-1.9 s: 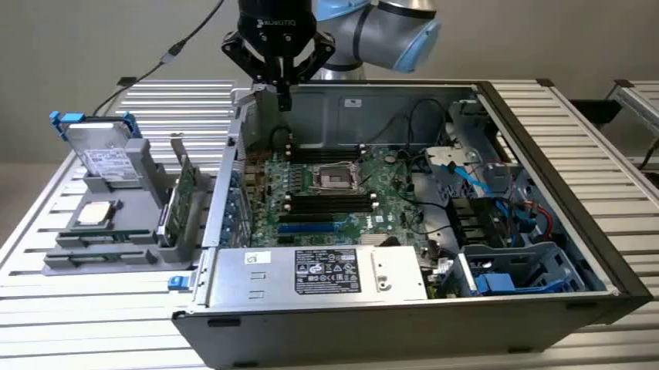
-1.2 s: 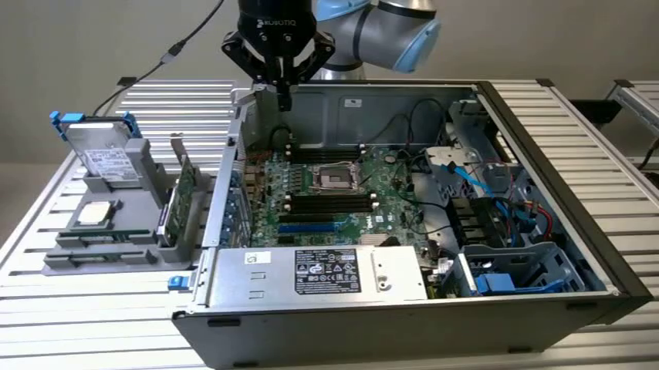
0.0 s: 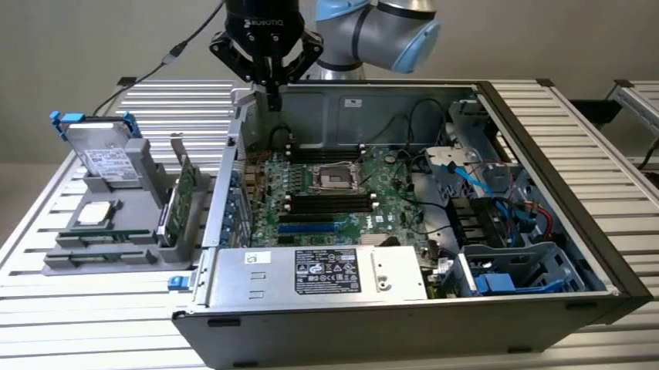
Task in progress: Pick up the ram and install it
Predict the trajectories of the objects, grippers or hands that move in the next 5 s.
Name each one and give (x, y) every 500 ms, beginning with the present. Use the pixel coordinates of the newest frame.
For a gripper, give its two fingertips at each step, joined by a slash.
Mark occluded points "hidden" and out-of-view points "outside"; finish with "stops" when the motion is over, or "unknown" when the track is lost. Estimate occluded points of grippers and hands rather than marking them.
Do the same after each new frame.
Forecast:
gripper: (277, 106)/(277, 106) (265, 106)/(265, 106) (249, 107)/(249, 107) (232, 107)/(232, 107) (215, 108)/(215, 108) (202, 108)/(202, 108) (188, 109)/(188, 109) (175, 109)/(174, 109) (164, 110)/(164, 110) (154, 111)/(154, 111) (142, 112)/(142, 112)

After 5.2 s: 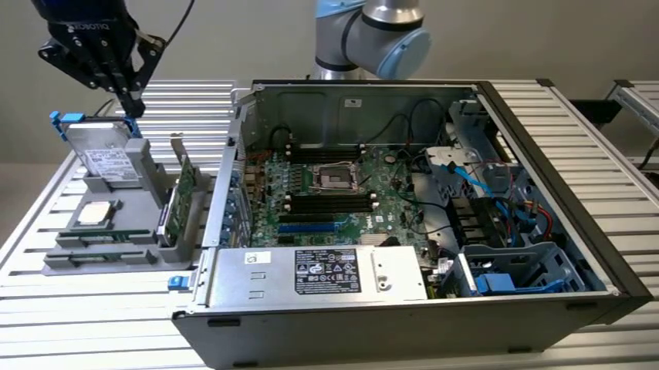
gripper: (137, 112)/(137, 112) (124, 115)/(123, 115) (115, 119)/(115, 119) (108, 124)/(108, 124) (101, 129)/(101, 129) (95, 136)/(94, 136) (88, 142)/(87, 142) (81, 148)/(80, 148) (74, 153)/(74, 153) (68, 157)/(68, 157) (65, 159)/(65, 159)

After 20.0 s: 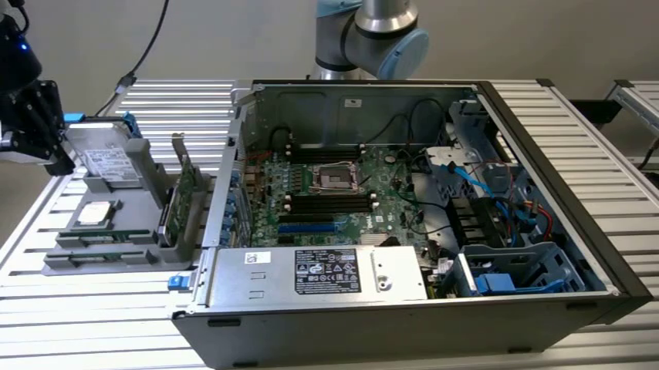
gripper: (63, 170)/(63, 171) (65, 164)/(60, 177) (67, 158)/(56, 181) (67, 161)/(56, 185) (70, 167)/(59, 192) (72, 174)/(62, 199) (75, 180)/(64, 205) (78, 185)/(67, 211) (82, 191)/(70, 216) (85, 195)/(73, 220) (88, 199)/(76, 225)

